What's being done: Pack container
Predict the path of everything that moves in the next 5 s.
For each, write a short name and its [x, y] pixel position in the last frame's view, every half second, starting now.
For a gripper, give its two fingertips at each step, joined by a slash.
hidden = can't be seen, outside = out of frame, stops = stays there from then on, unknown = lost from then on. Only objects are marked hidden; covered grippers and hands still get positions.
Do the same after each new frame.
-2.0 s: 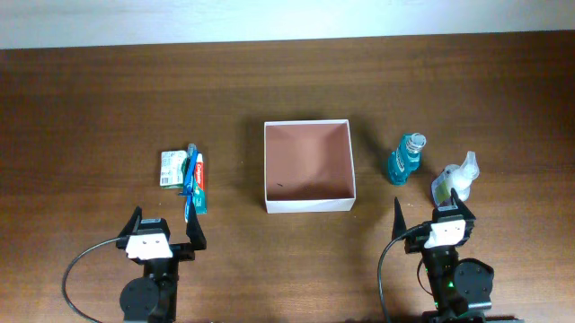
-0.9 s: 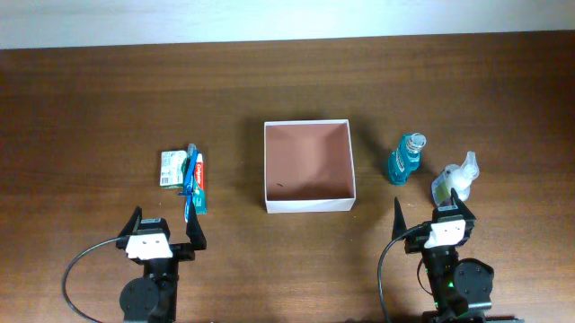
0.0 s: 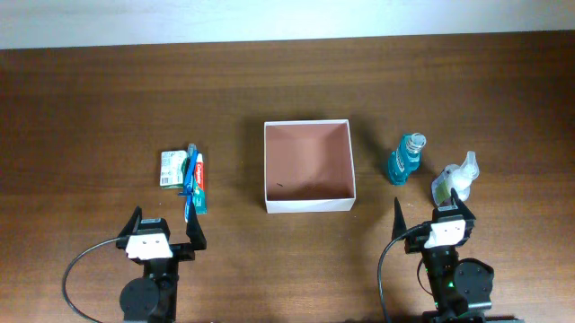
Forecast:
robot's right gripper: [398, 199]/[446, 192] [398, 199]/[446, 192] [398, 199]/[446, 192] [398, 199]/[446, 192] [398, 199]/[446, 192] [398, 199]/[446, 192] [396, 199]/[444, 191] [366, 216]/[403, 193] [410, 185]/[462, 167] [408, 143]/[460, 136] [398, 138]/[436, 134]

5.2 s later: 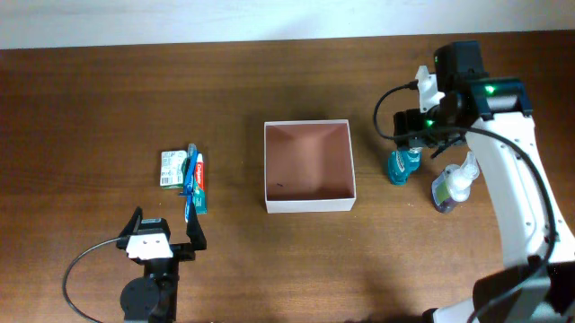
teal mouthwash bottle: [405, 159] [405, 159] [405, 159] [405, 159] [405, 159] [405, 159] [405, 159] [405, 159] [406, 160] [409, 158] [408, 142]
robot's right gripper: [396, 139]/[432, 135] [395, 138]/[427, 134] [402, 144]/[434, 143] [400, 146]/[429, 144] [393, 147]/[422, 143] [396, 147]/[423, 143] [396, 154]/[418, 151] [397, 154]/[417, 152] [400, 154]/[413, 152] [404, 158]/[415, 157] [406, 129]/[418, 128]

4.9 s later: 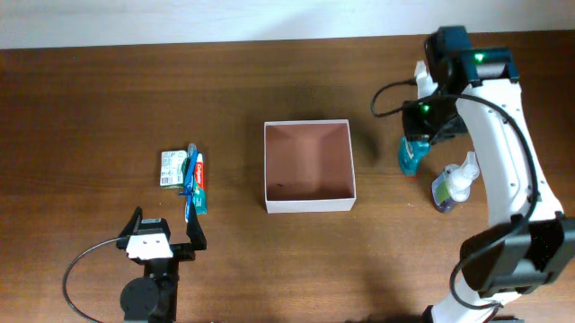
teal mouthwash bottle: [417, 148] [373, 118] [340, 118] [339, 123] [339, 128] [338, 131] [338, 134] stops
robot's right gripper: [410, 138]/[422, 137] [367, 114]/[380, 113] [336, 116]/[348, 114] [331, 123]/[343, 121] [330, 125]/[342, 123] [330, 126]/[341, 124] [329, 130]/[341, 127] [329, 131]/[340, 129] [328, 130]/[340, 128] [329, 131]/[340, 129] [329, 137]/[340, 134]

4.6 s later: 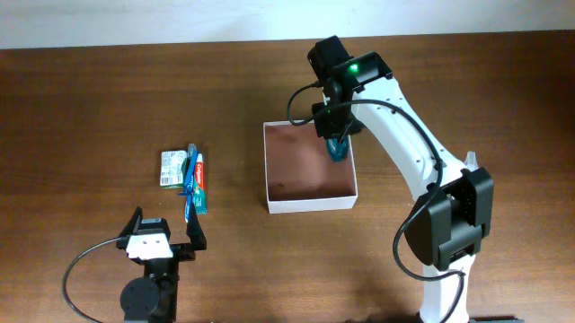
robot's right gripper: [329, 132]/[340, 129] [329, 137]/[340, 134] [329, 133]/[340, 131] [324, 133]/[345, 128] [322, 129]/[356, 122] [383, 120]/[430, 116] [455, 144]/[505, 152] [443, 159]/[488, 166] [433, 176]/[474, 181] [443, 176]/[475, 180] [442, 177]/[471, 179]

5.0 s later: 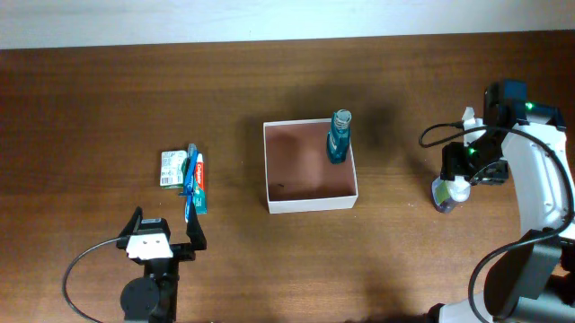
clear soap pump bottle: [454, 184] [453, 184] [451, 185] [450, 185] [450, 177] [427, 161] [388, 143] [364, 154] [345, 163] [344, 166] [344, 169]
robot's right gripper: [442, 177]/[471, 179] [442, 182]/[467, 184] [443, 184]/[463, 186] [446, 184]/[459, 185] [448, 178]/[462, 180] [436, 157]/[450, 158] [384, 142]/[399, 142] [349, 149]/[364, 147] [340, 162]/[354, 160] [340, 165]/[354, 164] [338, 170]/[351, 169]

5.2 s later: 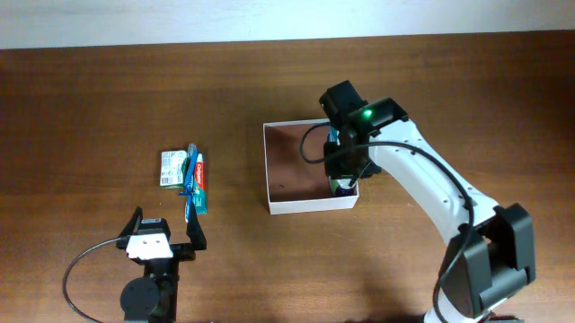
robot's left gripper: [142, 207]/[190, 203] [142, 207]/[190, 203] [142, 207]/[190, 203] [142, 207]/[190, 203] [142, 207]/[190, 203] [142, 207]/[190, 203] [159, 203]/[206, 207] [143, 178]/[196, 183] [150, 147]/[196, 151] [172, 156]/[194, 158] [173, 155]/[192, 157]
robot's right gripper: [336, 173]/[350, 172] [333, 173]/[353, 172] [332, 169]/[361, 166] [364, 143]/[401, 143] [431, 146]/[483, 160] stops

